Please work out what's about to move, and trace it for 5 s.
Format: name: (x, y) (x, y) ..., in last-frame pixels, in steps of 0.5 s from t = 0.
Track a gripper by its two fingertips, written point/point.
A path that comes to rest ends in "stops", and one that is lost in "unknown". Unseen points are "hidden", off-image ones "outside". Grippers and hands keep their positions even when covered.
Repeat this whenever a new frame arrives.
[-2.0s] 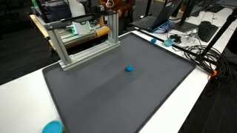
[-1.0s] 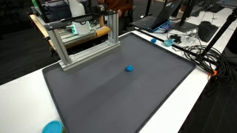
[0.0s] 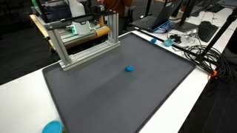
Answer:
gripper: outside outside outside outside outside outside outside outside outside (95, 1)/outside (94, 2)/(107, 1)

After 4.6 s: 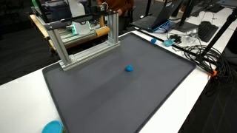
wooden dough roller: (102, 27) (102, 27) (102, 27) (102, 27) (102, 27) (102, 27) (102, 27) (103, 27) (106, 26) (107, 22) (113, 21)
gripper: (94, 1)/outside (94, 3)/(107, 1) (95, 5)/(107, 3) (96, 8)/(106, 6) (97, 8)/(104, 7) (96, 9)/(103, 8) (97, 10)/(103, 10) (99, 9)/(105, 9) (101, 5)/(108, 6) outside outside

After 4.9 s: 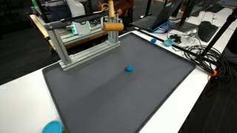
wooden dough roller: (112, 20) (119, 28) (123, 34) (126, 40) (129, 46) (130, 52) (131, 58) (131, 59) (132, 60) (134, 60) (132, 59)
gripper: outside (110, 6)/(117, 4) (113, 7)/(120, 5) (116, 13)/(124, 11) (126, 23)/(134, 22) (130, 31)/(138, 30) (130, 41)/(137, 40) (131, 42)/(139, 41) (131, 43)/(138, 42) (134, 44)/(142, 43) (129, 41)/(138, 40)

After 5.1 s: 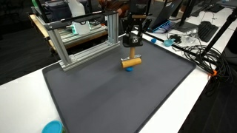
wooden dough roller: (131, 59) (130, 61) (130, 62) (131, 64) (131, 64) (130, 63) (129, 63) stops
gripper: (129, 41)/(137, 41) (128, 44)/(136, 44) (128, 45)/(136, 44) (129, 47)/(137, 47) (129, 48)/(136, 47) (128, 47)/(135, 46) stops

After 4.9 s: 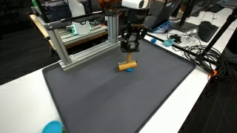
gripper: (127, 47)/(135, 46) (128, 47)/(135, 46) (127, 47)/(134, 47) (128, 45)/(136, 45) (131, 45)/(139, 44) (130, 47)/(137, 46) (129, 47)/(136, 46) (129, 48)/(136, 47) (129, 49)/(136, 48) (129, 50)/(137, 50) (129, 51)/(137, 51)

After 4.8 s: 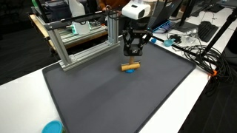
wooden dough roller: (131, 65) (131, 65) (131, 66) (131, 66) (135, 69) (138, 73) (139, 71) (137, 68) (134, 65) (134, 64) (138, 68)
blue play dough: (130, 70) (130, 70) (130, 70) (130, 71) hidden hidden (140, 83) stops
gripper: (129, 51)/(137, 51) (129, 51)/(137, 52) (129, 52)/(137, 51) (129, 52)/(137, 51) (133, 54)/(141, 52) (136, 57)/(143, 55) (137, 52)/(145, 50) (133, 49)/(141, 47) (130, 45)/(138, 44) (133, 41)/(141, 40) (136, 48)/(143, 46)

